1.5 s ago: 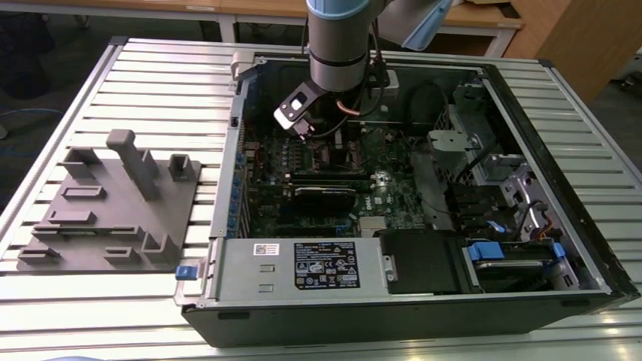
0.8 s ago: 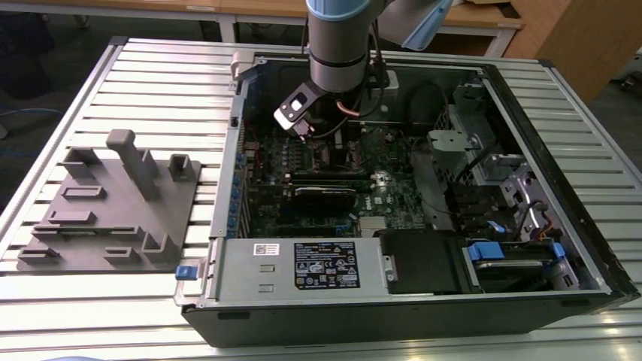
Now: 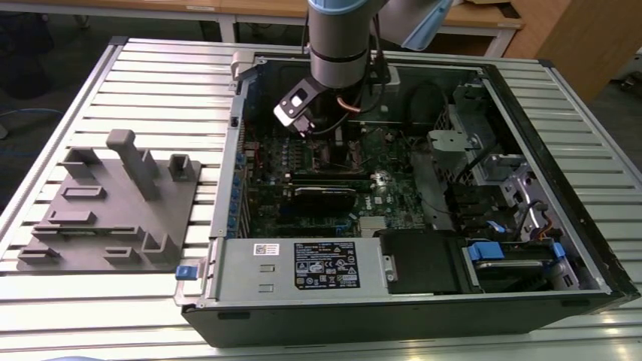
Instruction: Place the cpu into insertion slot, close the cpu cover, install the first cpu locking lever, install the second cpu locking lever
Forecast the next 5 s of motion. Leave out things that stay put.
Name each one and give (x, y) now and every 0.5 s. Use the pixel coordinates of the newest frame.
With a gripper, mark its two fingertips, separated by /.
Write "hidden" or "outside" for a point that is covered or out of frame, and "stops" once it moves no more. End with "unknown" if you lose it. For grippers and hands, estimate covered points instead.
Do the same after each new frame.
gripper: (335, 166)/(334, 145) (335, 166)/(334, 145) (335, 166)/(334, 145) (335, 166)/(334, 144) (335, 165)/(334, 145) (335, 162)/(334, 149) (335, 158)/(334, 153) stops

